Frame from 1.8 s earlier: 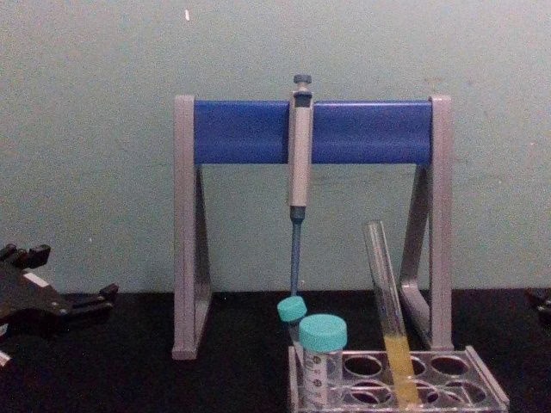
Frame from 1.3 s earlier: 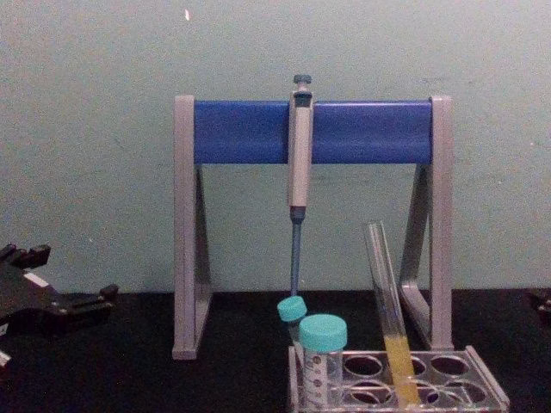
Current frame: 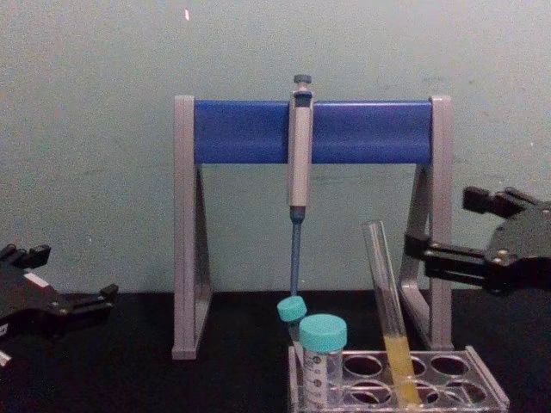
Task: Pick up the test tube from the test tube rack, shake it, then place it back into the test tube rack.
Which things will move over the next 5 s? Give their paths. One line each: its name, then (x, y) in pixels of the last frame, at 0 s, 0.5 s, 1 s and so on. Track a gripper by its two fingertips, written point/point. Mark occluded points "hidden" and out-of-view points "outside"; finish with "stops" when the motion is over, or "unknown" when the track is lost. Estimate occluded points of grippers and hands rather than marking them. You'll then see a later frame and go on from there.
glass test tube with yellow liquid: (392, 318) (392, 318) (392, 318) (392, 318) (393, 318) (395, 318) (395, 318) (410, 276) (429, 225) (444, 184) (440, 186)
robot's right gripper: (414, 238)/(471, 194) (363, 258)/(415, 221) (351, 284)/(401, 253) (352, 284)/(402, 254) (358, 279)/(394, 257) (373, 271)/(385, 264) (373, 271)/(385, 264) (390, 235)/(402, 229) (433, 135)/(446, 130) (438, 128)/(452, 123) (436, 131)/(450, 126)

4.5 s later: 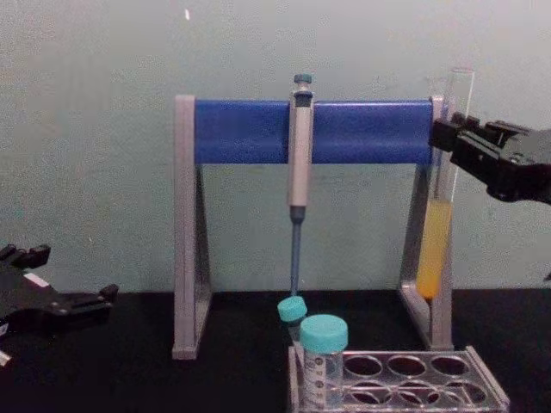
glass test tube with yellow liquid: (444, 184) (440, 186) (424, 192) (421, 210) (481, 219) (528, 202) (471, 190) (409, 186) (457, 206) (507, 210) (475, 212)
robot's right gripper: (438, 128)/(452, 123) (436, 131)/(450, 126) (417, 133)/(430, 127) (402, 153)/(413, 145) (468, 161)/(479, 151) (525, 142)/(538, 134) (453, 136)/(464, 129) (387, 128)/(397, 123) (445, 141)/(454, 135) (504, 147)/(515, 140) (475, 158)/(487, 151)

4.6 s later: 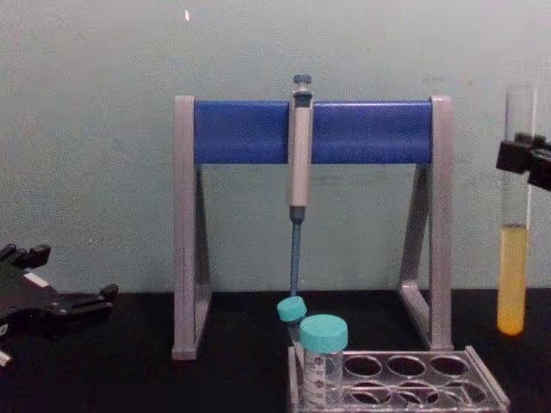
glass test tube with yellow liquid: (516, 210) (465, 212) (415, 214) (427, 224) (483, 228) (482, 222) (451, 229) (427, 236) (417, 255) (411, 274) (408, 292)
robot's right gripper: (504, 149)/(515, 142) (465, 158)/(476, 152) (406, 155)/(416, 150) (414, 158)/(424, 152) (469, 165)/(479, 157) (470, 163)/(481, 156) (439, 165)/(450, 159) (418, 178)/(428, 172) (405, 193)/(415, 187) (401, 218)/(410, 212) (396, 234)/(405, 227)

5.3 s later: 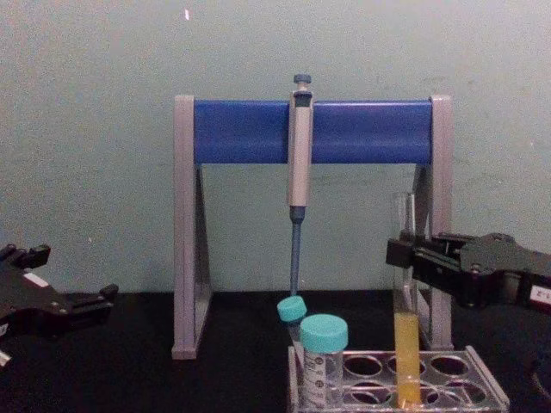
glass test tube with yellow liquid: (405, 302) (403, 309) (402, 315) (401, 318) (400, 319) (395, 319) stops
robot's right gripper: (392, 247)/(401, 239) (388, 258)/(398, 251) (388, 266)/(397, 259) (387, 272)/(396, 265) (386, 275)/(395, 268) (386, 275)/(395, 268) (376, 281)/(399, 262) (370, 288)/(408, 256) (375, 264)/(414, 231) (485, 213)/outside (503, 308)/outside

